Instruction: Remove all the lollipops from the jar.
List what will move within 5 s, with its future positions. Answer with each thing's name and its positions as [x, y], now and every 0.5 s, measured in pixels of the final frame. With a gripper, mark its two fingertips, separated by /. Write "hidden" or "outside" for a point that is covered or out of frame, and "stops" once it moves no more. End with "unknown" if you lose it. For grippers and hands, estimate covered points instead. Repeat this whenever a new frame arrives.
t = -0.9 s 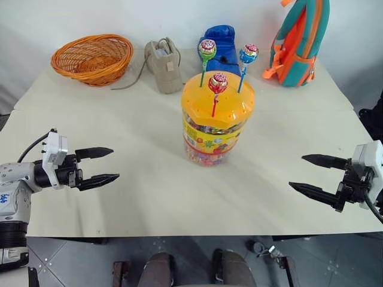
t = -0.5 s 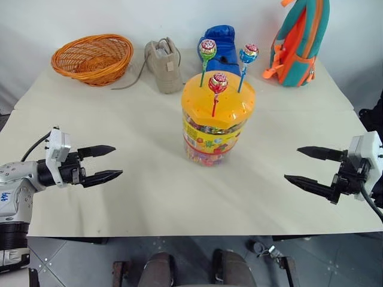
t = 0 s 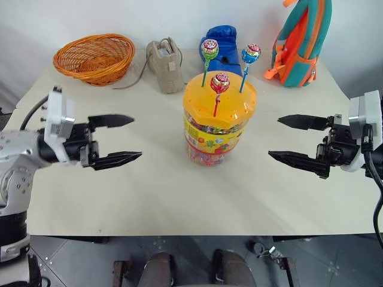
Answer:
red lollipop: [218, 90] [218, 90] [218, 90] [212, 89] [169, 82] [147, 114] [147, 142] [148, 145] stops
green lollipop: [207, 57] [207, 57] [207, 57] [207, 57] [207, 57] [207, 57] [207, 57] [207, 57] [207, 57] [207, 57] [204, 47]
left gripper: [135, 120]/[142, 154] [197, 91]/[203, 127] [224, 90]/[227, 116] [216, 100]/[217, 104] [174, 93]/[174, 96] [151, 121]/[152, 123] [148, 149]/[149, 150] [132, 130]/[145, 144] [166, 61]/[175, 90] [205, 59]/[209, 84] [211, 55]/[212, 59]
right gripper: [277, 120]/[267, 152] [278, 112]/[270, 145] [302, 110]/[287, 144] [309, 108]/[292, 143] [309, 106]/[294, 141] [292, 123]/[284, 160] [271, 142]/[268, 181] [275, 136]/[269, 175] [298, 113]/[286, 151] [314, 105]/[296, 144] [319, 105]/[300, 142]

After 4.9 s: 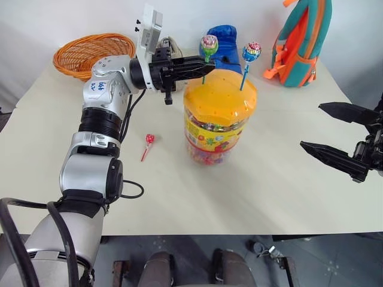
green lollipop: [208, 54] [188, 18] [135, 93] [133, 130] [133, 143] stops
blue lollipop: [248, 62] [248, 62] [248, 62] [248, 62] [246, 61] [241, 60] [241, 60] [241, 55] [281, 25] [288, 63] [284, 118]
left gripper: [215, 63]/[215, 66] [197, 26]/[198, 29] [139, 100]/[140, 103] [137, 134]/[138, 136] [141, 119]/[143, 132] [150, 83]/[151, 114] [144, 85]/[145, 117] [142, 87]/[142, 121] [149, 88]/[148, 121] [148, 92]/[146, 126] [145, 98]/[143, 132]
right gripper: [318, 106]/[300, 143] [320, 103]/[302, 141] [306, 102]/[294, 139] [302, 106]/[290, 142] [309, 99]/[295, 133] [315, 76]/[295, 108] [252, 65]/[236, 92] [225, 58]/[222, 66] [259, 30]/[258, 35] [273, 67]/[271, 71] [279, 122]/[276, 125]

